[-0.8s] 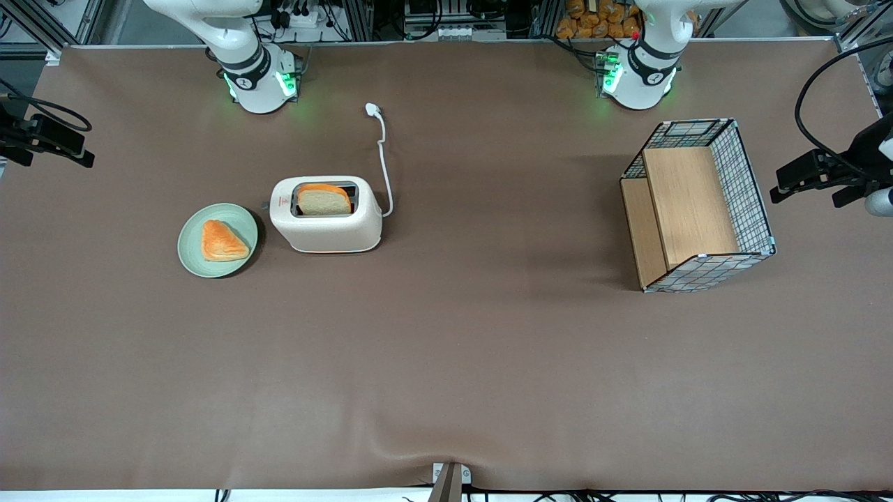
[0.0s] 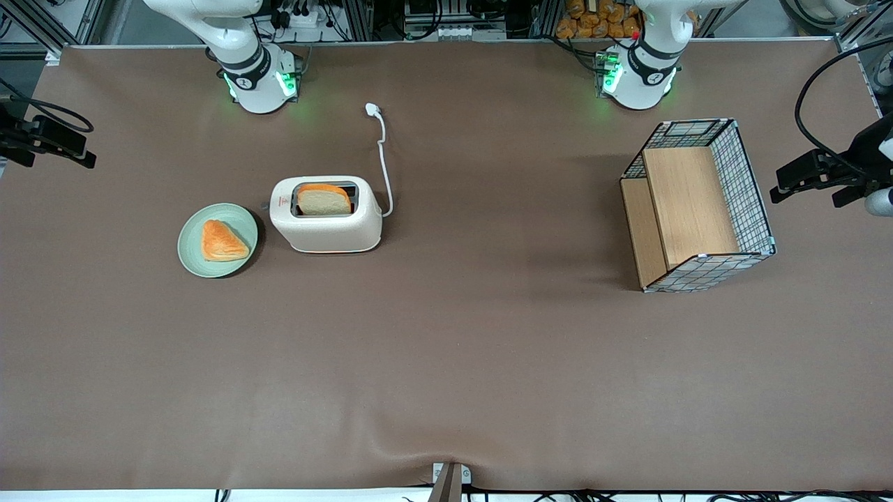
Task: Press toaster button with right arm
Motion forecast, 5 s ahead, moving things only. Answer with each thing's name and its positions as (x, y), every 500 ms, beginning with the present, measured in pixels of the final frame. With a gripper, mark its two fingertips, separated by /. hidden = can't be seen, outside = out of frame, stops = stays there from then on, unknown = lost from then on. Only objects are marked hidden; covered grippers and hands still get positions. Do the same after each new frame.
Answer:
gripper: (37, 162)/(93, 163) (79, 159)/(128, 157) (140, 167)/(181, 165) (186, 183)/(221, 180) (228, 196)/(231, 196) (244, 207)/(245, 207) (258, 209)/(258, 209) (265, 206)/(266, 206) (258, 206)/(258, 206) (262, 206)/(262, 206) (265, 209)/(265, 209)

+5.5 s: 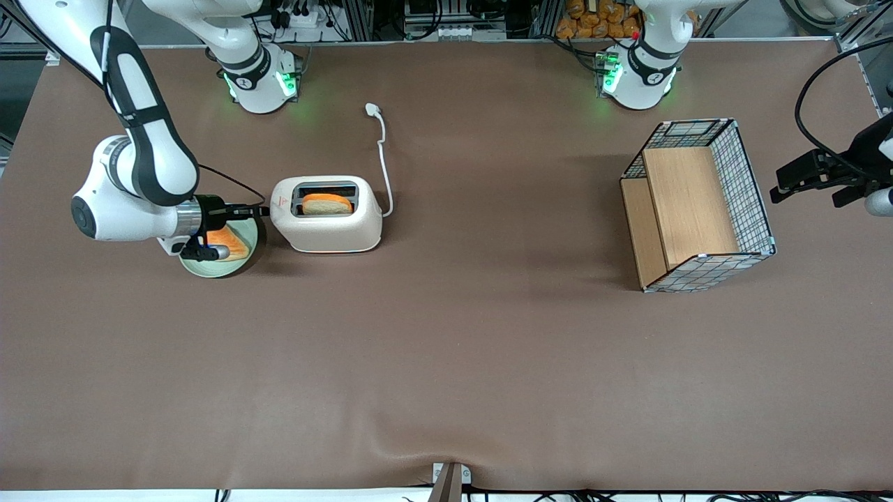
gripper: (267, 211)/(267, 211) (270, 213)/(271, 213) (271, 214)/(272, 214) (270, 214)/(271, 214) (251, 225)/(254, 224) (213, 240)/(236, 235) (164, 258)/(197, 247) (85, 234)/(133, 224) (39, 192)/(92, 187) (45, 173)/(101, 172) (44, 170)/(100, 171)

